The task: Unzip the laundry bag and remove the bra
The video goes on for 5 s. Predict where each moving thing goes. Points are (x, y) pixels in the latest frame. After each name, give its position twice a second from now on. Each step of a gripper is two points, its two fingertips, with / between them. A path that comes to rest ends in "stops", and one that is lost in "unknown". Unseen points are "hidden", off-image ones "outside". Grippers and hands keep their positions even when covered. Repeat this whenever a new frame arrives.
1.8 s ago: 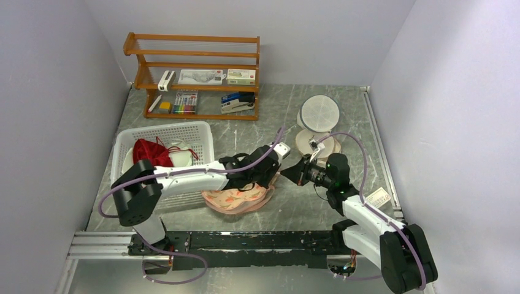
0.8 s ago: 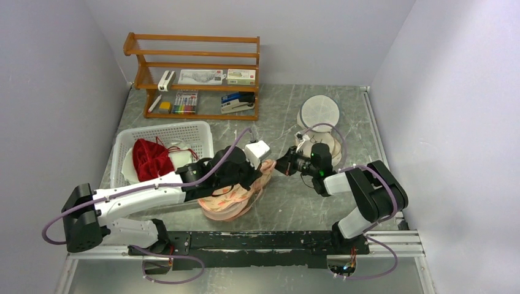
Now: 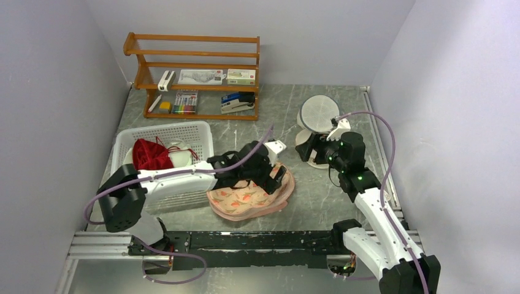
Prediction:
peach patterned laundry bag: (249, 194) (249, 192) (249, 192) (250, 191) (250, 190) (251, 184) (255, 170) (258, 163) stops
pink satin bra: hidden hidden hidden hidden (245, 192) (249, 187) (252, 178) (252, 173) stops
robot's left gripper: (265, 169)/(280, 184) (218, 106)/(238, 116) (186, 118)/(209, 125) (178, 114)/(201, 120) (179, 115)/(202, 121) (179, 115)/(202, 121) (181, 116)/(204, 122) (184, 117)/(206, 124) (212, 129)/(232, 141) (240, 179)/(257, 188) (241, 181)/(259, 191)
robot's right gripper: (297, 147)/(314, 147) (266, 178)/(280, 169) (248, 211)/(255, 189) (252, 210)/(253, 191) (247, 193)/(248, 187) (259, 154)/(259, 154) (269, 125)/(270, 124) (295, 121)/(315, 118) (290, 155)/(310, 153) (286, 162)/(305, 160) (285, 164)/(304, 161)

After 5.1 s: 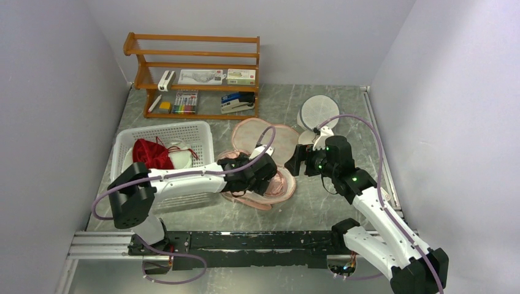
pink satin bra: (252, 173) (253, 175) (248, 158) (230, 137) (180, 131) (181, 167) stops
robot's left gripper: (243, 176)/(262, 185) (245, 174)/(253, 178) (256, 163)/(256, 163) (229, 123)/(229, 123) (168, 115)/(168, 115) (183, 153)/(183, 153) (181, 153)/(195, 152) (177, 144)/(197, 145) (179, 143)/(199, 144) (183, 143)/(203, 146) (183, 143)/(203, 146)
robot's right gripper: (285, 164)/(304, 161) (285, 164)/(304, 161) (285, 164)/(304, 162) (288, 163)/(308, 161) (286, 163)/(305, 161) (283, 162)/(301, 161) (280, 166)/(299, 166) (274, 159)/(290, 157) (264, 123)/(278, 114) (271, 126)/(282, 118) (276, 129)/(278, 128)

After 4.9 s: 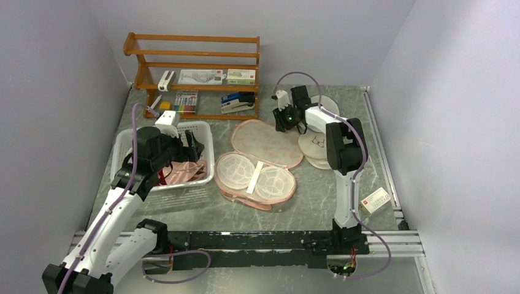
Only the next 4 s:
peach patterned laundry bag: (258, 164) (261, 152) (266, 145) (261, 158) stops
robot's left gripper: (183, 143)/(203, 146) (183, 143)/(202, 145) (183, 143)/(202, 145) (183, 143)/(203, 146) (184, 141)/(204, 141) (181, 102)/(197, 94) (185, 100)/(201, 92) (150, 109)/(175, 108) (142, 105)/(170, 108)
robot's right gripper: (276, 129)/(279, 127) (280, 112)/(281, 112) (273, 123)/(273, 123) (257, 168)/(258, 167) (244, 173)/(258, 164) (261, 155)/(280, 146) (265, 153)/(284, 145) (290, 135)/(314, 130) (326, 123)/(358, 123)

